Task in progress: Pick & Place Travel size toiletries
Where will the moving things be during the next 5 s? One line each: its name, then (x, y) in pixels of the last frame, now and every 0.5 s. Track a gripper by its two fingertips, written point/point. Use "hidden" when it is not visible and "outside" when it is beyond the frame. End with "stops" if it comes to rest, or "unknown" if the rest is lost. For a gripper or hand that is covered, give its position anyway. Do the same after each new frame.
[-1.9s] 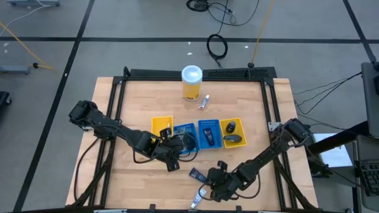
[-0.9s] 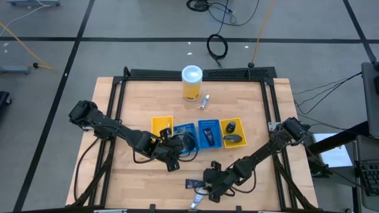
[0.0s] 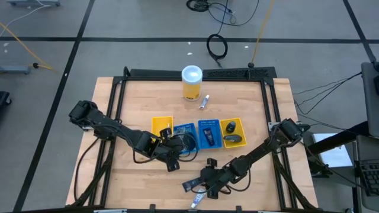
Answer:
dark blue tube: (192, 184) (192, 184) (191, 183) (191, 184) (193, 174) (202, 163) (205, 159) (207, 141) (208, 137) (209, 133) (210, 131)
robot's right gripper: (201, 185)/(201, 178) (200, 185)/(199, 177) (200, 184)/(199, 179) (199, 185)/(198, 180) (200, 177)/(200, 172) (211, 165)/(211, 160) (213, 162)/(214, 156) (213, 146)/(215, 142) (214, 136)/(217, 133) (214, 136)/(217, 133) (212, 139)/(216, 133)

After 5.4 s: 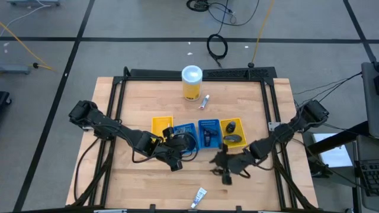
white and blue toothpaste tube: (199, 198) (199, 198) (198, 198) (198, 198) (198, 198) (196, 199) (194, 199) (196, 195) (199, 183) (204, 170) (207, 163)
robot's left gripper: (185, 144)/(186, 151) (185, 144)/(187, 151) (185, 144)/(187, 151) (185, 144)/(187, 151) (185, 144)/(187, 151) (185, 144)/(187, 151) (185, 144)/(187, 151) (185, 144)/(187, 151) (185, 145)/(187, 151) (191, 151)/(191, 159) (200, 157)/(199, 165)
robot's right gripper: (209, 169)/(209, 162) (212, 192)/(211, 185) (206, 199)/(204, 192) (205, 200)/(202, 193) (203, 201)/(200, 192) (202, 202)/(198, 193) (199, 199)/(197, 193) (199, 195)/(199, 195) (202, 183)/(202, 183) (208, 166)/(208, 166) (211, 161)/(211, 161)

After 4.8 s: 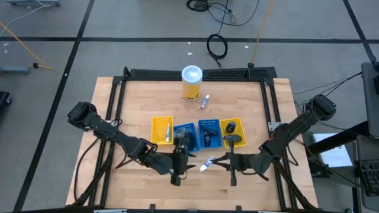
white and blue toothpaste tube: (207, 164) (207, 161) (205, 157) (206, 157) (206, 157) (206, 157) (206, 157) (204, 160) (202, 163) (199, 163) (197, 162)
robot's left gripper: (197, 157)/(196, 165) (202, 157)/(202, 165) (203, 157)/(202, 166) (203, 160)/(203, 162) (203, 161)/(203, 162) (204, 162)/(204, 167) (204, 160)/(204, 161) (203, 159)/(203, 160) (199, 153)/(199, 153) (197, 155)/(197, 155) (191, 159)/(191, 160)

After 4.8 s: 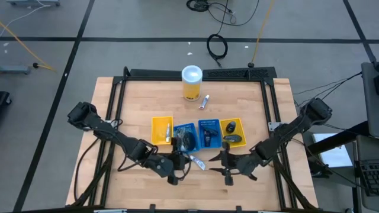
robot's right gripper: (209, 168)/(209, 161) (207, 167)/(208, 161) (204, 169)/(205, 163) (202, 169)/(203, 164) (203, 166)/(203, 166) (205, 176)/(205, 176) (205, 174)/(205, 169) (204, 171)/(204, 166) (204, 165)/(204, 160) (204, 162)/(203, 157) (203, 162)/(203, 157)

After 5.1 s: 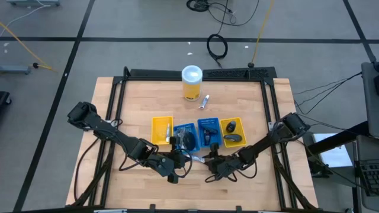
white and blue toothpaste tube: (196, 158) (193, 156) (196, 162) (199, 162) (200, 164) (199, 164) (199, 165) (199, 165) (199, 166) (198, 162) (191, 150)
robot's left gripper: (191, 159)/(191, 159) (191, 159)/(191, 159) (191, 160)/(191, 161) (191, 162)/(191, 163) (191, 157)/(191, 164) (191, 156)/(191, 166) (193, 157)/(192, 166) (192, 164)/(192, 166) (192, 164)/(192, 166) (192, 160)/(192, 162) (185, 151)/(185, 153)
robot's right gripper: (203, 162)/(202, 157) (201, 159)/(201, 159) (203, 164)/(203, 164) (209, 164)/(209, 164) (209, 164)/(209, 164) (208, 165)/(208, 165) (208, 165)/(208, 165) (207, 165)/(207, 165) (208, 165)/(208, 165) (208, 168)/(208, 163) (209, 161)/(210, 154)

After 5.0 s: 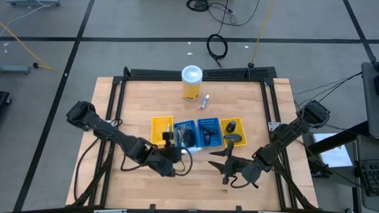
white and blue toothpaste tube: (191, 150) (171, 128) (163, 128) (161, 135) (160, 139) stops
robot's left gripper: (185, 151)/(185, 153) (165, 131)/(165, 133) (156, 126)/(157, 127) (155, 124)/(158, 127) (156, 119)/(161, 123) (169, 115)/(173, 121) (178, 111)/(182, 117) stops
robot's right gripper: (209, 161)/(210, 154) (209, 161)/(210, 154) (209, 161)/(210, 154) (209, 161)/(210, 154) (208, 147)/(210, 140) (210, 120)/(212, 114) (215, 98)/(218, 94) (210, 94)/(213, 91) (207, 94)/(211, 93) (207, 94)/(211, 93) (205, 97)/(209, 96)

